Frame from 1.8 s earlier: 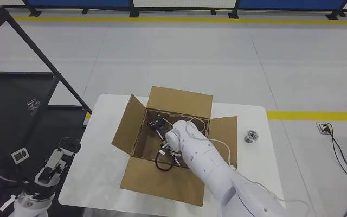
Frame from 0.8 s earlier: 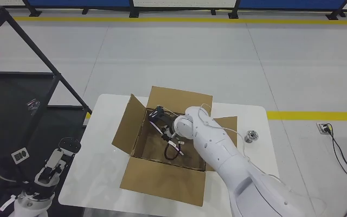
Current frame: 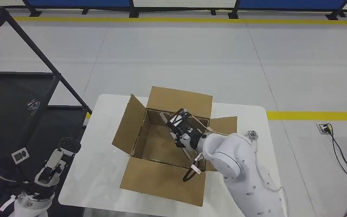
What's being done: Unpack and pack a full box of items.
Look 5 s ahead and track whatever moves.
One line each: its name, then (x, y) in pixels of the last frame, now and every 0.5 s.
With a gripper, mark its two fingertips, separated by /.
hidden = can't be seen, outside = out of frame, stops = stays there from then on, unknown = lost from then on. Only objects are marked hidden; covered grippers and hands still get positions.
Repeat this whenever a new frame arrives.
metal rod: (176, 136) (232, 145) (255, 158) (254, 168) (252, 168) stops
robot's left gripper: (74, 139)/(58, 152) (74, 139)/(58, 152) (74, 139)/(58, 152) (74, 139)/(58, 152) (74, 139)/(58, 152) (74, 139)/(58, 152) (56, 142)/(35, 151) (51, 144)/(30, 153) (49, 145)/(26, 155) (52, 145)/(29, 155) (65, 138)/(45, 148)
robot's right gripper: (171, 132)/(172, 132) (245, 126)/(246, 126) (255, 158)/(256, 158) (254, 162)/(255, 162) (250, 158)/(260, 165) (252, 134)/(265, 139) (238, 132)/(258, 137) (215, 130)/(237, 135) (207, 126)/(230, 130) (220, 124)/(244, 128) (241, 151)/(272, 156)

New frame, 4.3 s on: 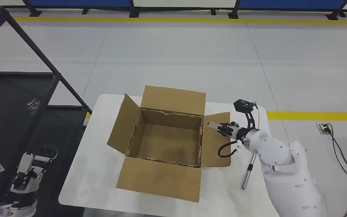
metal rod: (250, 168) (250, 168) (250, 168) (250, 168) (250, 168) (250, 168) (250, 168) (250, 168) (252, 168) (267, 150) (230, 122)
robot's left gripper: (49, 145)/(26, 156) (60, 141)/(38, 151) (65, 138)/(45, 148) stops
robot's right gripper: (208, 123)/(231, 127) (240, 146)/(269, 150) (241, 151)/(272, 156) (240, 163)/(275, 168) (244, 163)/(270, 169) (245, 165)/(261, 169) (245, 164)/(258, 168) (246, 165)/(256, 168) (251, 164)/(252, 164) (266, 147)/(267, 147) (228, 121)/(229, 121)

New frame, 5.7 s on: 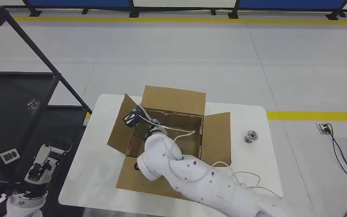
metal rod: (153, 125) (158, 136) (162, 144) hidden hidden (165, 147) stops
round flanged metal part: (251, 136) (251, 136) (251, 136) (251, 136) (251, 136) (251, 136) (251, 136) (251, 136) (251, 136) (255, 130) (254, 122)
robot's right gripper: (154, 126)/(154, 125) (163, 137)/(164, 136) (164, 142)/(165, 142) (161, 148)/(171, 140) (151, 143)/(162, 134) (153, 151)/(171, 135) (231, 125)/(269, 127) (237, 126)/(268, 136) (240, 130)/(268, 141) (248, 133)/(259, 138) (252, 118)/(264, 124)

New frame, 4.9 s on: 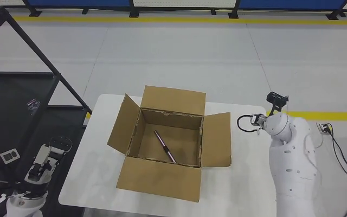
round flanged metal part: (259, 122) (232, 123) (184, 133) (174, 140) hidden hidden hidden hidden (173, 144) stops
robot's left gripper: (65, 138)/(45, 148) (65, 138)/(45, 148) (65, 138)/(45, 148) (65, 138)/(45, 148) (65, 138)/(45, 148) (65, 138)/(45, 148) (65, 138)/(45, 148) (77, 138)/(65, 143) (102, 139)/(100, 142) (123, 137)/(128, 141) (138, 141)/(146, 145)
robot's right gripper: (251, 117)/(263, 122) (225, 122)/(241, 123) (174, 136)/(188, 131) (167, 140)/(179, 135) (168, 145)/(179, 141) (165, 144)/(181, 139) (159, 142)/(182, 135) (146, 137)/(176, 132) (165, 146)/(199, 141) (207, 134)/(230, 141) (218, 130)/(233, 140)

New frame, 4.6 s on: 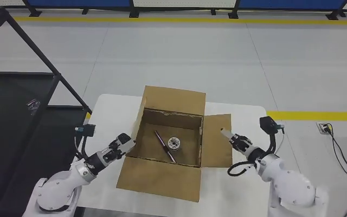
cardboard box: (168, 142) (167, 142) (166, 142) (166, 142) (166, 142) (166, 142) (166, 142) (166, 142) (166, 138) (167, 133) (167, 136)
robot's left gripper: (128, 137)/(133, 142) (139, 141)/(147, 145) (140, 143)/(149, 145) (138, 143)/(148, 141) (138, 143)/(148, 140) (120, 137)/(124, 137) (108, 169)/(103, 170) (119, 183)/(117, 185) (124, 175)/(114, 181) (124, 160)/(113, 163) (128, 147)/(130, 147)
robot's right gripper: (220, 129)/(239, 141) (214, 132)/(229, 139) (193, 136)/(202, 141) (167, 137)/(187, 141) (163, 139)/(186, 141) (169, 135)/(191, 138) (181, 123)/(197, 132) (201, 102)/(206, 121) (213, 89)/(213, 111) (210, 82)/(204, 105) (217, 82)/(204, 103)

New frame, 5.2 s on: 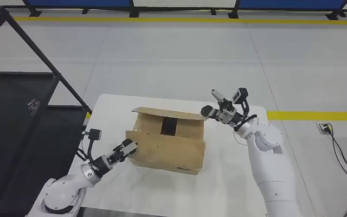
robot's left gripper: (132, 143)/(135, 144) (139, 139)/(148, 141) (139, 135)/(151, 137) (105, 121)/(102, 117) (87, 125)/(82, 119) (83, 137)/(110, 140) (99, 137)/(126, 146) (110, 134)/(136, 145) (116, 133)/(141, 146) (117, 135)/(141, 148) (108, 132)/(135, 141)
robot's right gripper: (214, 90)/(202, 110) (188, 100)/(190, 121) (176, 107)/(182, 131) (177, 118)/(184, 135) (176, 118)/(184, 135) (176, 119)/(183, 135) (174, 121)/(182, 136) (177, 121)/(184, 136) stops

